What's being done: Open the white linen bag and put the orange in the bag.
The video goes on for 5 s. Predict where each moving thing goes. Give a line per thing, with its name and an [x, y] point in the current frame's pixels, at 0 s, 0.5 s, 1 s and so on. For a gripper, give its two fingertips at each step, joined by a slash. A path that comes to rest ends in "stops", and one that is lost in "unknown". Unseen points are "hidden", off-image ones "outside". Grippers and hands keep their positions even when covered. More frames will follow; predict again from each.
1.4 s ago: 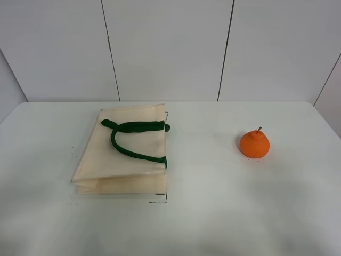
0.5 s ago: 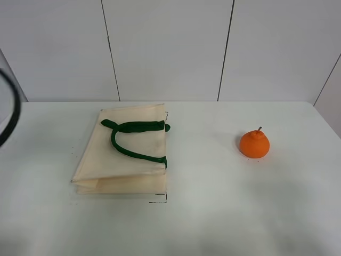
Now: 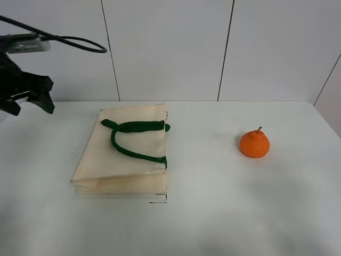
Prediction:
white linen bag with green handles: [125, 151] [125, 151] [125, 151] [125, 151] [126, 150] [127, 146] [128, 140] [129, 134] stops
orange: [254, 144] [254, 144] [254, 144] [254, 144] [254, 144] [254, 144] [254, 144] [254, 144] [254, 144] [254, 142] [250, 105]
left gripper: [17, 115]/[52, 113] [49, 127]/[80, 125] [82, 139]/[108, 137] [108, 145]/[128, 143] [112, 130]/[119, 130] [109, 101]/[113, 101] [104, 68]/[108, 68] [99, 34]/[103, 34] stops
right gripper: outside outside outside outside outside outside outside [270, 121]/[311, 119] [250, 138]/[284, 138] [246, 141]/[261, 143] [246, 104]/[248, 107]

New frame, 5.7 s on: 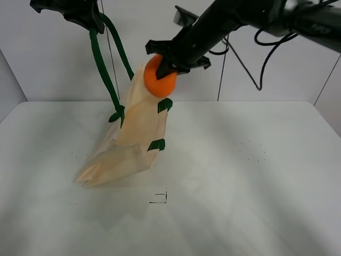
white linen bag with green handles: [129, 134] [129, 134] [129, 134] [132, 135] [132, 135] [132, 135] [132, 135] [132, 135] [132, 135] [132, 136] [132, 144]
orange: [160, 76] [143, 107] [143, 115] [129, 139] [128, 140] [127, 140] [127, 140] [127, 140] [127, 140] [127, 140] hidden
left gripper: [99, 33]/[102, 33] [99, 33]/[102, 33] [99, 33]/[103, 33] [101, 33]/[104, 34] [101, 33]/[104, 34] [101, 33]/[104, 34] [101, 33]/[104, 34] [101, 33]/[104, 34] [101, 33]/[104, 34] [102, 38]/[106, 38] [117, 78]/[125, 77]
right gripper: [157, 75]/[158, 79] [141, 105]/[141, 109] [128, 112]/[158, 115] [169, 116]/[201, 109] [211, 110]/[243, 106] [250, 108]/[283, 106] [261, 101]/[299, 99] [311, 138]/[339, 137] outside outside outside

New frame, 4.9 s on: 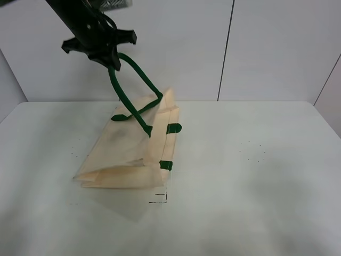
left gripper: [115, 70]/[119, 70] [115, 101]/[135, 100] [93, 101]/[117, 102] [68, 100]/[94, 99] [37, 122]/[68, 121] [9, 179]/[30, 178] outside outside outside outside outside

